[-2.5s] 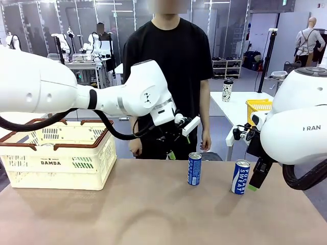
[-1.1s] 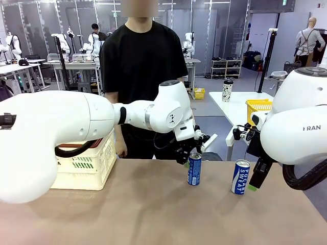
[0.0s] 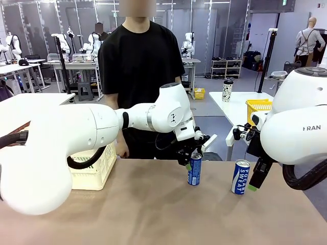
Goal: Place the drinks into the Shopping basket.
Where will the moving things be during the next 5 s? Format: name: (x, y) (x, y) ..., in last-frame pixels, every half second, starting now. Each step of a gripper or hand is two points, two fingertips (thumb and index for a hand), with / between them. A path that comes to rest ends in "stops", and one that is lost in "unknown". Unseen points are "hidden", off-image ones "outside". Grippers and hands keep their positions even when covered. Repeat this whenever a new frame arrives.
blue Pocari Sweat can: (194, 169) (194, 169) (195, 168) (195, 166) (194, 163) (193, 159) (173, 141) (156, 131) (142, 135) (127, 139) (106, 126)
hand on the left: (128, 156)/(124, 158) (128, 156)/(125, 158) (128, 156)/(125, 158) (129, 156)/(126, 158) (131, 156)/(127, 158) (133, 156)/(129, 158) (141, 156)/(138, 158) (148, 156)/(144, 158) (152, 156)/(148, 158) (157, 156)/(152, 158) (157, 155)/(153, 157)
hand on the right: outside outside outside outside outside outside outside (201, 142)/(204, 146) (207, 144)/(210, 149) (213, 147)/(216, 151) (216, 149)/(219, 153)
robot's left gripper: (190, 166)/(201, 154) (189, 167)/(199, 156) (191, 166)/(197, 160) (195, 164)/(195, 164) (191, 169)/(198, 161) (189, 158)/(196, 151) (174, 135)/(181, 128) (143, 129)/(151, 122) (116, 140)/(125, 130) (119, 140)/(128, 130) (105, 121)/(112, 111)

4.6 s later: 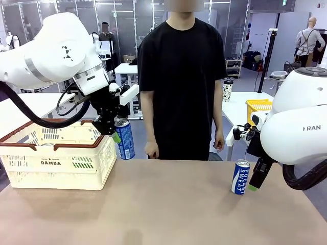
blue Pocari Sweat can: (125, 139) (101, 123) (78, 107) (66, 116) (55, 125) (51, 130) (54, 132) (58, 135) (63, 140) (64, 145) (64, 151)
hand on the left: (157, 156)/(153, 158) (157, 155)/(153, 157) (156, 154)/(152, 156) (151, 153)/(147, 155) (145, 152)/(141, 154) (141, 152)/(137, 154) (137, 152)/(133, 154) (137, 152)/(134, 154) (140, 152)/(136, 154) (143, 153)/(140, 155) (148, 154)/(144, 155)
hand on the right: (215, 147)/(218, 151) (216, 149)/(219, 153) (218, 151)/(220, 155) (211, 151)/(214, 155) (205, 150)/(207, 155) (200, 150)/(202, 154) (195, 149)/(198, 153) (195, 149)/(198, 152) (198, 149)/(201, 152) (202, 148)/(204, 152) (205, 149)/(208, 153)
robot's left gripper: (119, 140)/(128, 130) (99, 116)/(105, 106) (72, 109)/(76, 100) (54, 117)/(58, 108) (46, 126)/(50, 118) (47, 132)/(51, 124) (49, 134)/(52, 126) (56, 135)/(59, 128) (62, 139)/(65, 132) (60, 146)/(64, 139) (59, 152)/(64, 145)

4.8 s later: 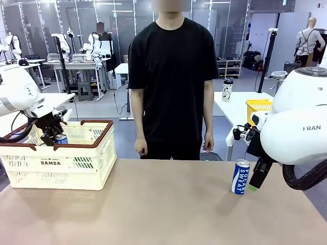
blue Pocari Sweat can: (64, 150) (64, 154) stops
hand on the left: (146, 154)/(143, 155) (150, 154)/(146, 156) (153, 155)/(149, 156) (153, 155)/(149, 156) (149, 154)/(145, 155) (145, 153)/(142, 154) (140, 153)/(136, 155) (135, 153)/(132, 155) (133, 153)/(129, 155) (131, 153)/(128, 155) (130, 154)/(126, 155)
hand on the right: (204, 148)/(206, 152) (208, 150)/(211, 154) (212, 151)/(215, 155) (213, 152)/(215, 156) (209, 151)/(211, 155) (204, 151)/(207, 155) (199, 150)/(201, 154) (193, 148)/(196, 152) (190, 147)/(192, 151) (187, 146)/(190, 150) (186, 144)/(188, 148)
robot's left gripper: (59, 150)/(63, 143) (59, 154)/(64, 147) (60, 156)/(65, 149) (58, 156)/(66, 145) (57, 153)/(65, 143) (57, 153)/(65, 143) (57, 153)/(65, 143) (54, 149)/(63, 138) (49, 137)/(58, 127) (41, 127)/(52, 115) (34, 144)/(51, 130)

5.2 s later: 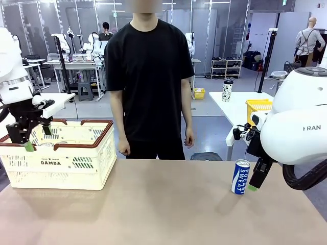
blue Pocari Sweat can: (240, 177) (240, 177) (240, 177) (240, 177) (240, 177) (240, 177) (240, 177) (240, 177) (241, 177) (243, 163) (246, 151)
hand on the left: (129, 154)/(126, 156) (129, 154)/(126, 156) (133, 154)/(130, 156) (139, 153)/(136, 155) (145, 152)/(142, 153) (148, 151)/(144, 153) (148, 151)/(144, 153) (144, 152)/(141, 153) (141, 153)/(137, 155) (136, 155)/(133, 157) (132, 155)/(129, 157)
hand on the right: (185, 144)/(188, 148) (184, 143)/(187, 148) (188, 143)/(191, 148) (194, 143)/(197, 148) (200, 145)/(202, 149) (203, 145)/(206, 150) (205, 146)/(207, 150) (201, 146)/(204, 150) (197, 146)/(199, 150) (192, 145)/(195, 150) (190, 146)/(192, 150)
robot's right gripper: (260, 170)/(252, 188) (260, 170)/(252, 188) (262, 160)/(253, 177) (253, 155)/(244, 167) (250, 157)/(242, 168) (248, 161)/(240, 171) (245, 167)/(237, 176) (243, 170)/(237, 176) (242, 170)/(237, 176) (244, 156)/(238, 163) (248, 143)/(241, 151)

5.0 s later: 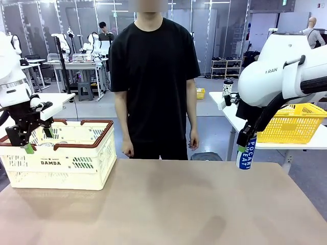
blue Pocari Sweat can: (246, 151) (245, 156) (214, 159) (178, 163) (167, 173) (166, 175) (166, 178) stops
hand on the left: (132, 155)/(129, 157) (131, 155)/(127, 157) (130, 155)/(127, 157) (128, 154)/(124, 155) (124, 153)/(121, 154) (125, 153)/(122, 154) (126, 153)/(123, 154) stops
hand on the right: (190, 146)/(192, 150) (188, 146)/(190, 150) (188, 145)/(190, 150) (186, 145)/(188, 149) outside outside outside outside outside (183, 142)/(186, 146) (184, 142)/(186, 146)
robot's right gripper: (248, 143)/(241, 151) (246, 148)/(240, 155) (218, 149)/(213, 158) (180, 155)/(176, 164) (168, 166)/(164, 175) (167, 172)/(163, 182) (168, 168)/(162, 182) (169, 165)/(164, 180) (176, 158)/(172, 173) (213, 152)/(210, 169) (258, 164)/(255, 183)

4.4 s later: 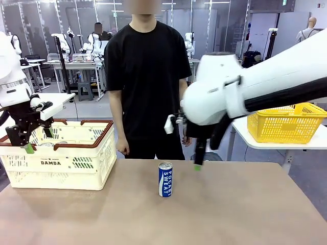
robot's left gripper: (31, 152)/(50, 137) (31, 152)/(50, 137) (31, 152)/(50, 137) (56, 148)/(73, 132) (104, 155)/(119, 138) (112, 158)/(126, 142) (112, 158)/(126, 141) (135, 158)/(149, 142) (153, 164)/(167, 150) (160, 170)/(174, 157) (159, 175)/(173, 164)
robot's right gripper: (201, 152)/(198, 169) (253, 161)/(250, 180) (260, 167)/(257, 186) stops

